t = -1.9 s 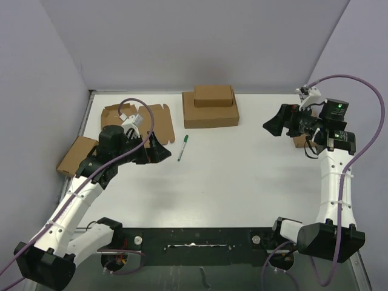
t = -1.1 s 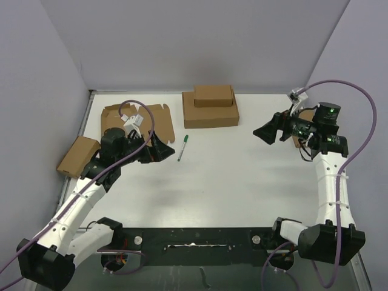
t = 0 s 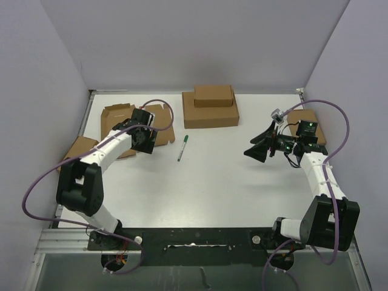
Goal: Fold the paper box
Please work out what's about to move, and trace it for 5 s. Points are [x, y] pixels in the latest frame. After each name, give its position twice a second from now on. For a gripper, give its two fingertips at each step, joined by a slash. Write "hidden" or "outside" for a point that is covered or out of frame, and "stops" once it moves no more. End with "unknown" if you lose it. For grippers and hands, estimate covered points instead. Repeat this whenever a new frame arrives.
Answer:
unfolded brown cardboard box: [136, 129] [136, 129] [135, 129] [134, 127] [132, 126] [145, 128] [153, 143] [161, 159] [170, 167] [173, 173] [173, 173]
robot's left gripper: [133, 148]/[147, 151] [131, 150]/[141, 154] [124, 151]/[133, 156] [124, 152]/[131, 156] [130, 152]/[131, 153] [141, 150]/[142, 151] [154, 171]/[155, 171] [167, 184]/[169, 184] [186, 190]/[188, 190] [203, 174]/[209, 176] [148, 145]/[164, 148]

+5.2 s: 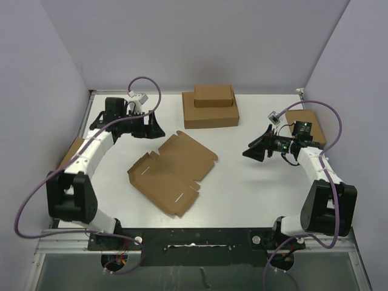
unfolded brown cardboard box: [173, 173] [173, 173] [173, 173] [180, 170] [188, 167] [195, 170] stops
robot's left gripper: [151, 133]/[165, 134] [159, 142]/[169, 140] [164, 147]/[167, 146] [167, 148]/[168, 148] [173, 140]/[173, 140] [182, 142]/[182, 143] stops
robot's right gripper: [243, 153]/[248, 145] [243, 153]/[248, 145] [243, 153]/[248, 145] [243, 153]/[248, 145] [241, 154]/[246, 146] [240, 151]/[246, 138] [229, 153]/[232, 140] [229, 152]/[231, 143] [228, 152]/[230, 145] [228, 152]/[229, 148] [229, 152]/[229, 151]

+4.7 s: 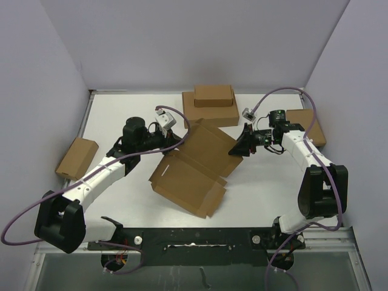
unfolded brown cardboard box: [196, 169] [196, 168] [202, 164] [212, 156] [218, 147] [216, 147] [215, 146] [215, 145] [214, 145] stops
robot's left gripper: [183, 140]/[184, 141] [183, 140]/[183, 141] [174, 132]/[183, 141] [160, 126]/[176, 137] [161, 154]/[174, 156] [166, 172]/[174, 169] [174, 170]/[183, 167] [175, 165]/[183, 163] [178, 162]/[184, 160] [181, 160]/[183, 159] [182, 158]/[183, 158]
robot's right gripper: [228, 153]/[229, 149] [229, 152]/[229, 152] [234, 149]/[234, 148] [247, 144]/[247, 143] [251, 140]/[252, 139] [250, 139]/[251, 139] [250, 139]/[250, 138] [249, 139]/[250, 138] [248, 139]/[249, 139] [248, 139]/[248, 139] [244, 140]/[244, 140]

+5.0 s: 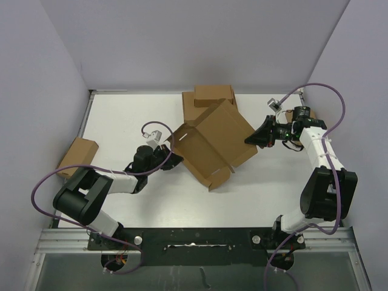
unfolded brown cardboard box: [212, 145] [209, 147] [209, 147] [209, 148] [210, 149] [210, 148] [213, 144] [216, 137] stops
robot's left gripper: [182, 158]/[183, 158] [182, 157]/[183, 157] [182, 158]/[183, 158] [170, 160]/[179, 160] [162, 168]/[171, 165] [193, 154]/[203, 151] [201, 144]/[212, 141] [205, 140]/[211, 139] [205, 142]/[209, 141] [207, 141]/[210, 141] [208, 144]/[213, 144]
robot's right gripper: [244, 140]/[244, 140] [237, 144]/[237, 144] [238, 144]/[238, 143] [241, 142]/[241, 142] [242, 142]/[242, 141] [241, 142]/[241, 142] stops

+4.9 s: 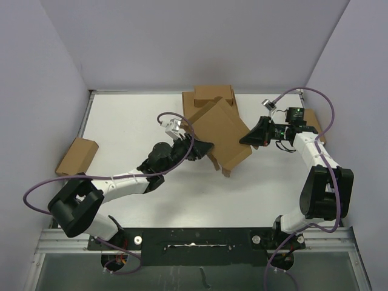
unfolded brown cardboard box: [217, 136] [219, 135] [219, 135] [219, 135] [221, 135] [220, 135] [219, 136] [218, 135] [216, 131] [216, 130] [209, 140]
robot's left gripper: [207, 143]/[213, 143] [213, 144]/[213, 144] [198, 155]/[204, 155] [166, 157]/[176, 160] [168, 166]/[179, 167] [169, 165]/[179, 164] [169, 165]/[179, 163] [174, 157]/[183, 155] [175, 152]/[183, 151] [170, 149]/[177, 149] [168, 156]/[177, 156]
robot's right gripper: [239, 141]/[239, 140] [240, 140]/[240, 140] [242, 140]/[242, 140] [246, 141]/[246, 140] [250, 140]/[250, 139] [250, 140]/[250, 140] [250, 142]/[250, 141] [250, 142]/[250, 141] [251, 134]/[251, 133] [252, 129]/[252, 128] [241, 143]/[241, 142]

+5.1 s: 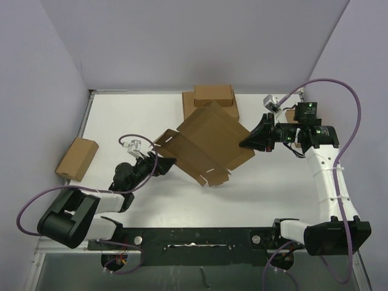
unfolded brown cardboard box: [206, 144] [206, 142] [206, 140] [206, 141] [206, 145] [204, 157] [206, 163] [209, 167] [213, 168] stops
robot's left gripper: [166, 158]/[175, 158] [162, 161]/[170, 160] [166, 157]/[173, 156] [172, 152]/[174, 152] [176, 155]/[176, 154] [174, 171]/[175, 170] [175, 176]/[176, 175] [178, 180]/[183, 177] [172, 168]/[180, 169] [180, 158]/[184, 158] [183, 154]/[189, 153]
robot's right gripper: [240, 143]/[240, 142] [239, 142]/[239, 141] [238, 141]/[239, 140] [238, 142]/[238, 141] [239, 142]/[239, 141] [234, 154]/[234, 154] [235, 156]/[235, 155] [239, 157]/[240, 157] [246, 157]/[246, 157] stops

